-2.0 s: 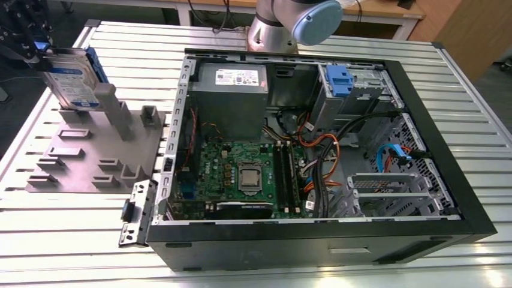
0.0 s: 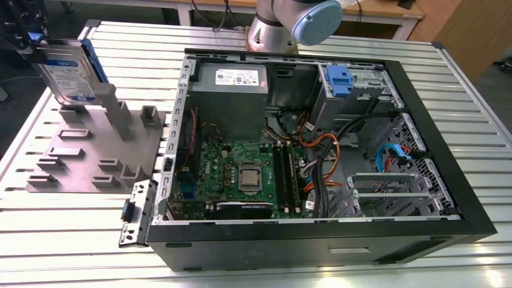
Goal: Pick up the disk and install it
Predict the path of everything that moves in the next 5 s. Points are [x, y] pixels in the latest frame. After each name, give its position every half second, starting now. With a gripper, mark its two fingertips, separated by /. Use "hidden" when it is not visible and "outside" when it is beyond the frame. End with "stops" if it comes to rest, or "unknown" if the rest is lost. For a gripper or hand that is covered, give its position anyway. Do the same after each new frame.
gripper: [50, 53]/[43, 63] [50, 52]/[42, 62] [49, 52]/[42, 61] [49, 51]/[42, 61] [49, 51]/[41, 60] [48, 50]/[41, 60] [48, 49]/[40, 59] [46, 47]/[39, 56] stops

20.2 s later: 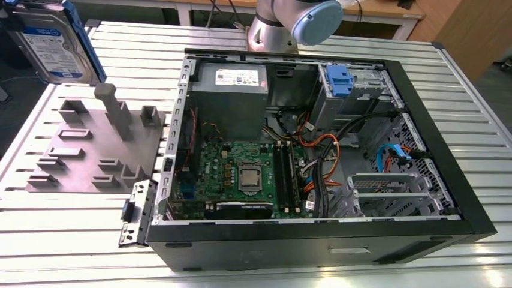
gripper: [31, 21]/[22, 31] [30, 21]/[21, 30] [30, 20]/[21, 30] [30, 20]/[21, 29] [30, 20]/[21, 29] [30, 19]/[20, 29] [28, 17]/[19, 26] [27, 15]/[18, 25] [26, 14]/[17, 23] [25, 12]/[16, 22] [24, 10]/[15, 20]

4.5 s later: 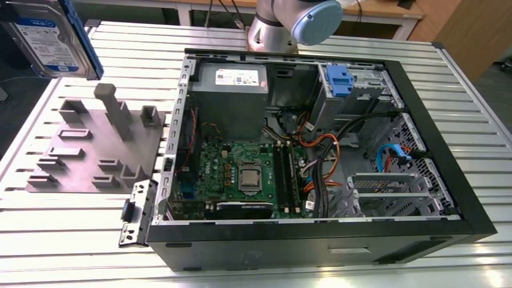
hard disk in blue caddy: [53, 35] [52, 33] [51, 32] [50, 30] [49, 29] [48, 28] [47, 26] [46, 25] [45, 23] [44, 20] [42, 19]
gripper: [25, 12]/[16, 22] [24, 10]/[15, 20] [23, 8]/[13, 17] [21, 6]/[12, 15] [20, 4]/[10, 13] [19, 2]/[9, 12] [18, 0]/[8, 10] outside/[7, 8] outside/[4, 3] outside outside

